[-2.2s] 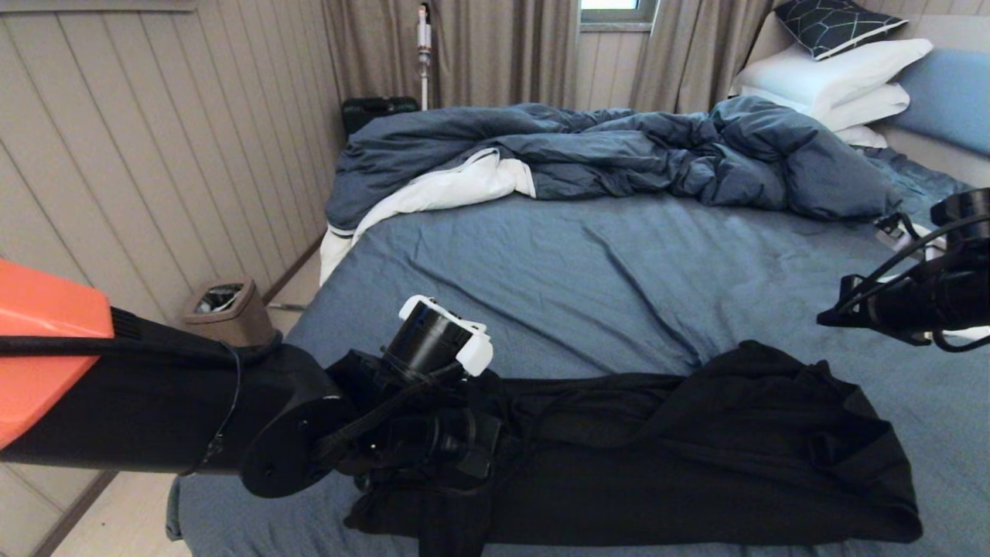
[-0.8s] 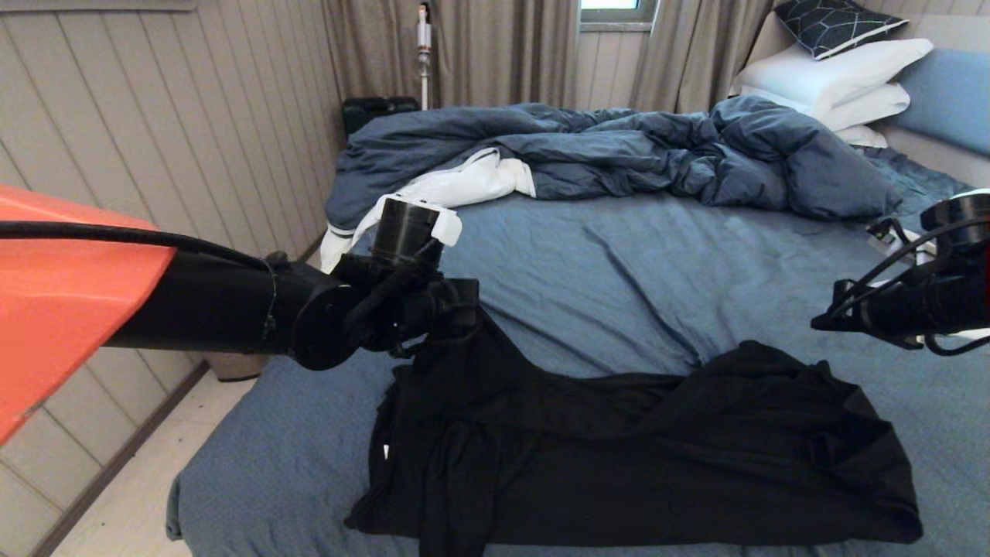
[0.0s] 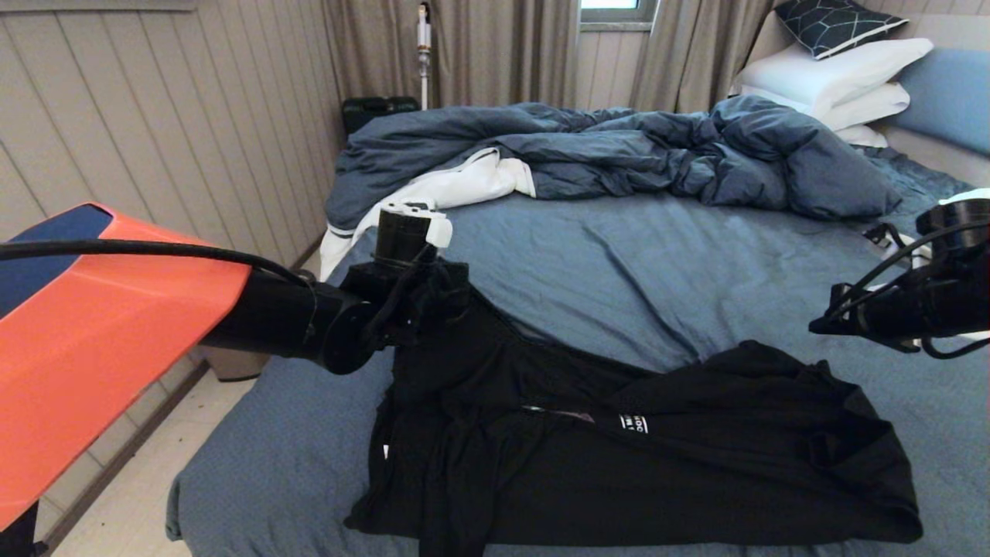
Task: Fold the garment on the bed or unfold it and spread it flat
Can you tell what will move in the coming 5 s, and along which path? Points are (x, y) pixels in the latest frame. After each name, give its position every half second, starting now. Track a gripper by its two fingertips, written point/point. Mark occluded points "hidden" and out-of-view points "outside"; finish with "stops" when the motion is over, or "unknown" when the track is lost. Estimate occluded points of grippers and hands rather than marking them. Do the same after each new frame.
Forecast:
robot's left gripper: (439, 273)/(441, 273) (425, 252)/(426, 252) (424, 277)/(426, 277) (400, 278)/(429, 282) (374, 270)/(427, 277) (408, 359)/(410, 360) (436, 406)/(441, 407) (433, 424)/(484, 439) (423, 439)/(494, 461) (412, 445)/(494, 472) (410, 439)/(497, 462)
robot's right gripper: (814, 327)/(816, 328) (813, 329)/(815, 329) (812, 330)/(814, 331) (812, 330)/(814, 331) (811, 332)/(813, 332) (818, 345)/(820, 346) (834, 378)/(837, 378) (836, 393)/(838, 393) (848, 400)/(851, 399) (860, 412)/(863, 412) (864, 412)/(866, 412)

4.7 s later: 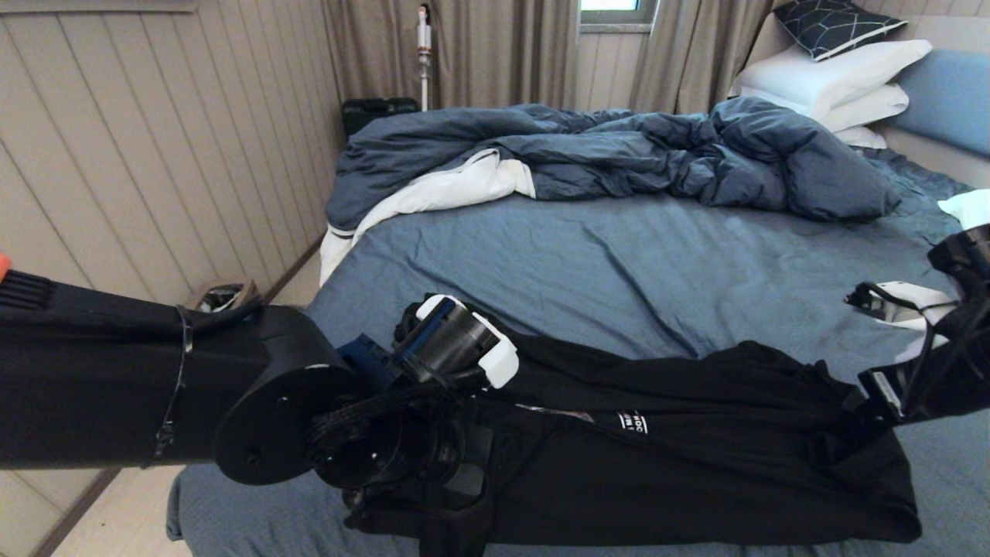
robot's left gripper: (412, 440)/(497, 465) (409, 439)/(497, 462) (406, 446)/(495, 470) (411, 448)/(498, 470) (412, 464)/(499, 487) (421, 459)/(505, 480) (441, 461)/(485, 471) (448, 500)/(451, 500) outside outside outside
robot's right gripper: (862, 411)/(865, 411) (854, 418)/(875, 415) (842, 427)/(900, 416) (841, 449)/(916, 435) (838, 459)/(919, 446) (835, 456)/(919, 442) (834, 453)/(918, 439) (837, 455)/(922, 441) (846, 462)/(933, 449) stops

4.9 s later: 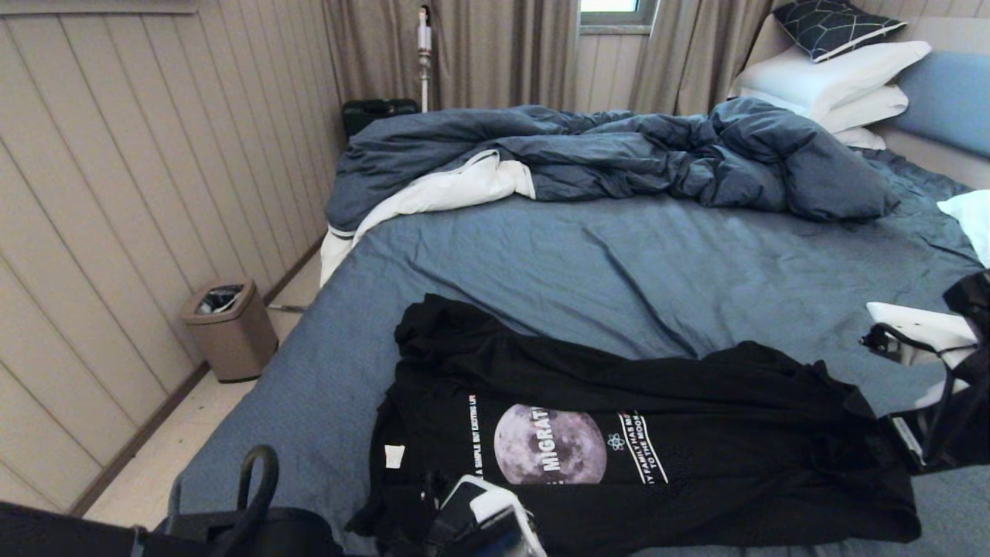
robot's left gripper: outside (432, 553)/outside (408, 482)/(487, 501) (394, 431)/(475, 439) (391, 433)/(474, 441) (402, 424)/(484, 432) (410, 418)/(491, 426) (408, 418)/(489, 425) (404, 413)/(486, 418) stops
robot's right gripper: (842, 464)/(929, 451) (841, 463)/(927, 451) (840, 465)/(926, 453) (832, 459)/(917, 446) (844, 450)/(891, 444) (908, 473)/(911, 473) (972, 521)/(976, 521) (960, 520)/outside (925, 469)/outside (940, 418)/outside (987, 427)/outside

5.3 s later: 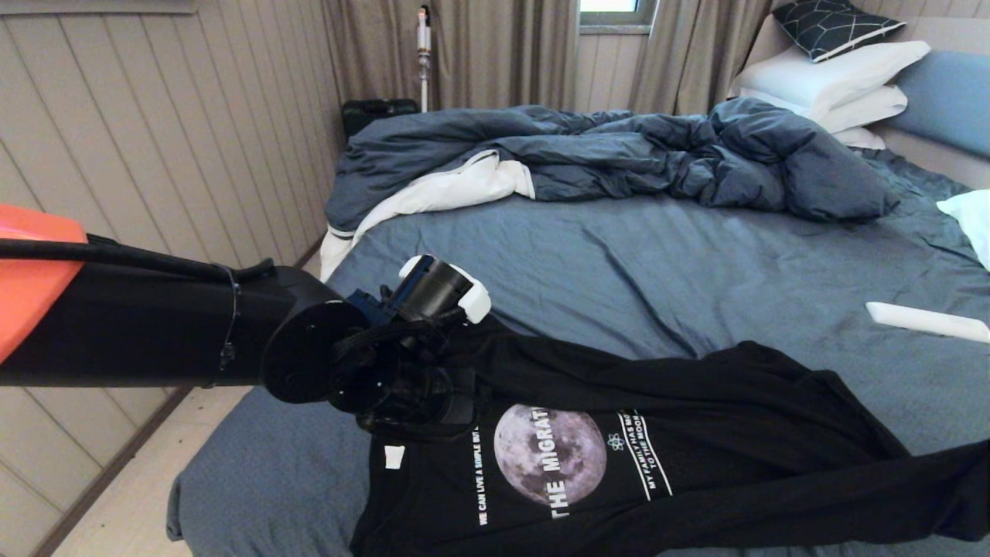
robot's right gripper: outside outside outside outside outside outside outside (920, 509)/(969, 523) (863, 482)/(865, 483) (805, 468)/(808, 468) (802, 503)/(805, 503)

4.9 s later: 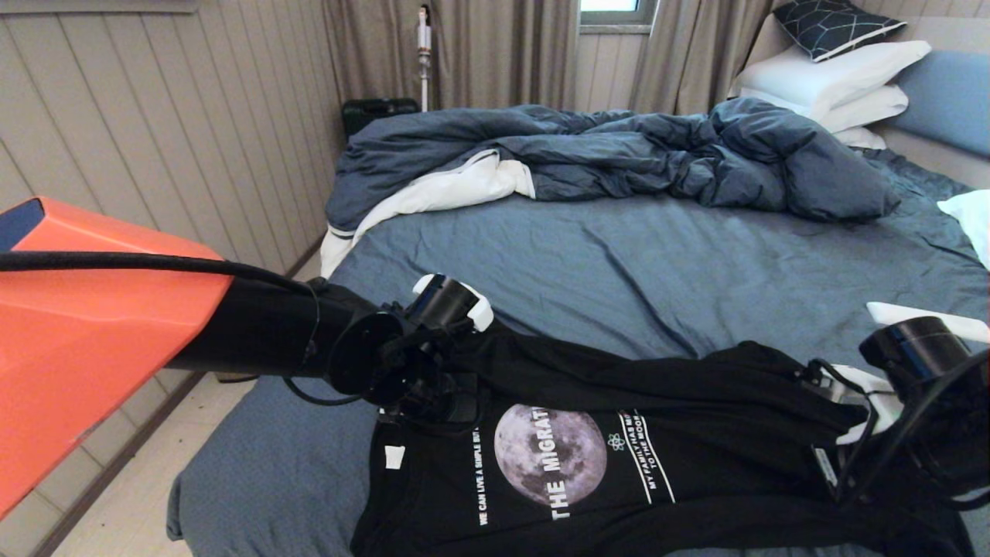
robot's left gripper: (410, 412)/(485, 413) (409, 409)/(483, 409) (401, 399)/(476, 396) (354, 360)/(428, 352) (358, 353)/(428, 348) (367, 368)/(435, 365) (368, 368)/(435, 365) (367, 367)/(435, 363) (366, 364)/(434, 360) (369, 373)/(436, 370) (376, 380)/(442, 377)
robot's right gripper: (799, 490)/(801, 490) outside outside (872, 419)/(875, 420) (846, 375)/(848, 375) (820, 361)/(822, 362) (820, 356)/(822, 357) (811, 356)/(817, 357) (789, 340)/(835, 349) (768, 345)/(826, 357) (749, 354)/(809, 367)

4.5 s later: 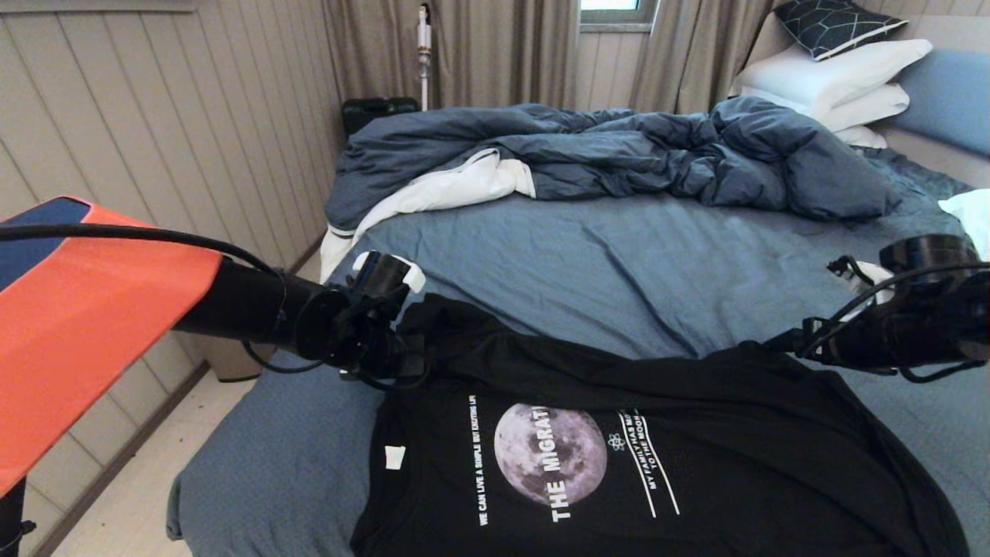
black T-shirt with moon print: (634, 449) (634, 448) (634, 448) (634, 446) (636, 442) (635, 433) (632, 427) (628, 426) (622, 432) stops
robot's left gripper: (369, 372)/(436, 369) (375, 379)/(441, 377) (390, 386)/(439, 385) (419, 376)/(421, 376) (408, 350)/(410, 350) (400, 318)/(402, 318) (388, 295)/(391, 295) (382, 302)/(384, 302) (370, 309)/(389, 310) (355, 300)/(401, 302) (315, 269)/(377, 268)
robot's right gripper: (770, 345)/(827, 358) (750, 354)/(810, 366) (756, 359)/(798, 367) (777, 351)/(780, 352) (782, 328)/(784, 329) (784, 297)/(787, 298) (781, 269)/(784, 269) (767, 275)/(770, 275) (751, 281)/(774, 281) (741, 274)/(793, 274) (756, 260)/(822, 260)

